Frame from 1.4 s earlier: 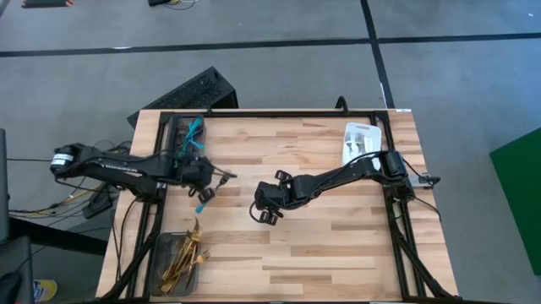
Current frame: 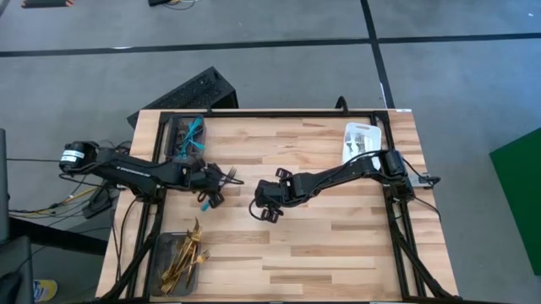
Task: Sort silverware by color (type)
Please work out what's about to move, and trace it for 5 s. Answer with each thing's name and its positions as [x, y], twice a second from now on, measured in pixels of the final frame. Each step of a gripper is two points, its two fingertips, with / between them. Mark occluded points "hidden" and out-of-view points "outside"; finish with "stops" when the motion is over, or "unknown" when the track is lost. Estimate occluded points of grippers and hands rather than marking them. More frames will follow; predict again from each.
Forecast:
fork with turquoise handle: [218, 189] [219, 189] [218, 177] [197, 138] [188, 140] stops
robot's left gripper: [221, 181]/[223, 186] [219, 183]/[222, 190] [221, 184]/[221, 184] [198, 124]/[198, 124] [185, 119]/[188, 121] [213, 127]/[217, 132] [208, 157]/[209, 165] [212, 161]/[212, 169] [215, 169]/[215, 177] [204, 166]/[204, 174] [210, 175]/[210, 183]
robot's right gripper: [266, 197]/[268, 194] [267, 197]/[269, 194] [268, 196]/[269, 193] [267, 194]/[268, 191] [270, 187]/[272, 183] [261, 196]/[262, 193] [286, 188]/[286, 187] [314, 183]/[314, 183] [330, 183]/[330, 182] [340, 179]/[340, 178] [341, 181]/[341, 180]

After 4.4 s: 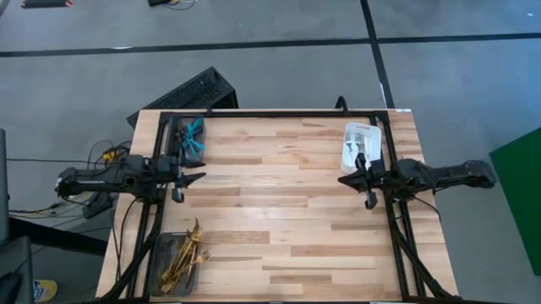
robot's left gripper: [208, 166]/[208, 173] [207, 173]/[207, 180] [211, 176]/[210, 184] stops

